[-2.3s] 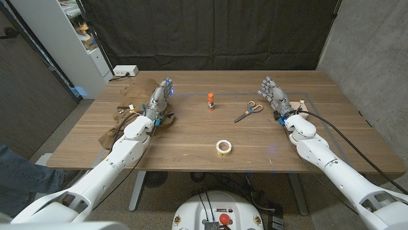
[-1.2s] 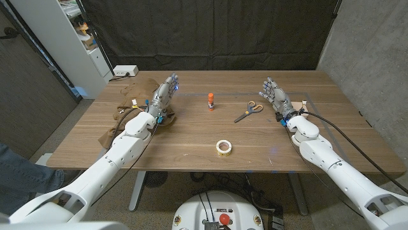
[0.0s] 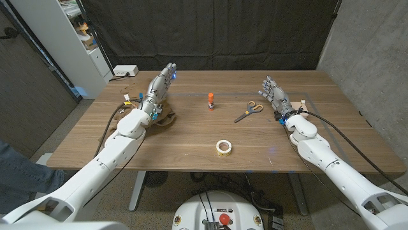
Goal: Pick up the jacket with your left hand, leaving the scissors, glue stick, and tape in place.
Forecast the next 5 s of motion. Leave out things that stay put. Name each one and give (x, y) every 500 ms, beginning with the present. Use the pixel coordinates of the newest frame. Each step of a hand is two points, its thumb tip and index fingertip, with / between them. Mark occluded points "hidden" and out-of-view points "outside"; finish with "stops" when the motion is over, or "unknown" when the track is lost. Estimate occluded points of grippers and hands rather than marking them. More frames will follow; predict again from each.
left robot hand: (171, 70)/(171, 63) (170, 67)/(169, 62) (171, 67)/(169, 62) (171, 66)/(170, 61) (171, 65)/(171, 60) (169, 64)/(170, 59) (168, 64)/(170, 59) (166, 64)/(168, 59) (164, 66)/(166, 60) (162, 67)/(163, 61) (160, 68)/(160, 62)

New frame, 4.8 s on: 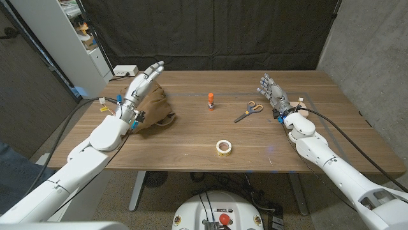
left robot hand: (161, 68)/(162, 62) (159, 68)/(157, 63) (157, 68)/(154, 61) (156, 69)/(152, 62) (153, 71)/(149, 63) (152, 73)/(147, 64) (151, 75)/(145, 65) (150, 77)/(143, 65) (149, 78)/(141, 65) (147, 79)/(138, 66) (145, 80)/(135, 66)

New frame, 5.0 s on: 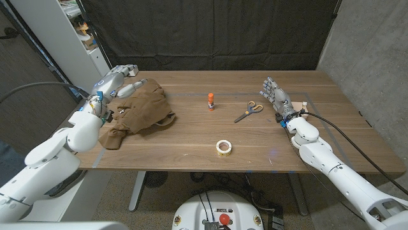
left robot hand: (145, 80)/(135, 66) (143, 83)/(132, 66) (141, 85)/(130, 66) (140, 86)/(130, 67) (140, 87)/(130, 69) (141, 88)/(131, 71) (143, 90)/(133, 74) (146, 93)/(137, 77) (150, 97)/(142, 81) (152, 101)/(145, 86) (154, 104)/(147, 90)

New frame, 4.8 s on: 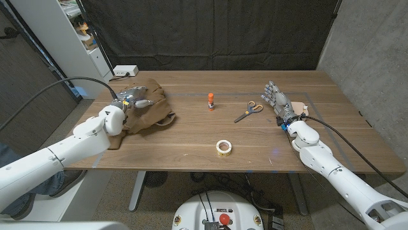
left robot hand: (153, 103)/(147, 89) (156, 106)/(149, 93) (156, 109)/(150, 95) (157, 111)/(151, 97) (156, 113)/(151, 99) (155, 115)/(150, 100) (156, 117)/(149, 101) (156, 117)/(151, 102) (156, 116)/(152, 102) (157, 112)/(153, 99) (157, 109)/(154, 96)

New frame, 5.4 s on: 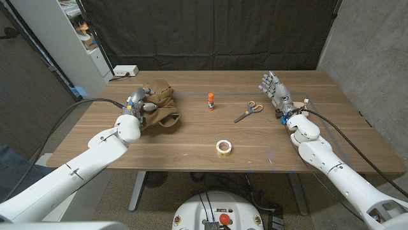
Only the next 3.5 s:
brown jacket: (149, 109) (151, 106) (152, 101) (152, 95) (151, 88) (150, 80) (148, 73) (147, 67)
left robot hand: (157, 107)/(155, 93) (156, 101)/(153, 86) (154, 95)/(151, 80) (151, 91)/(148, 73) (150, 84)/(147, 66) (149, 76)/(146, 58) (148, 70)/(144, 50) (145, 65)/(142, 44)

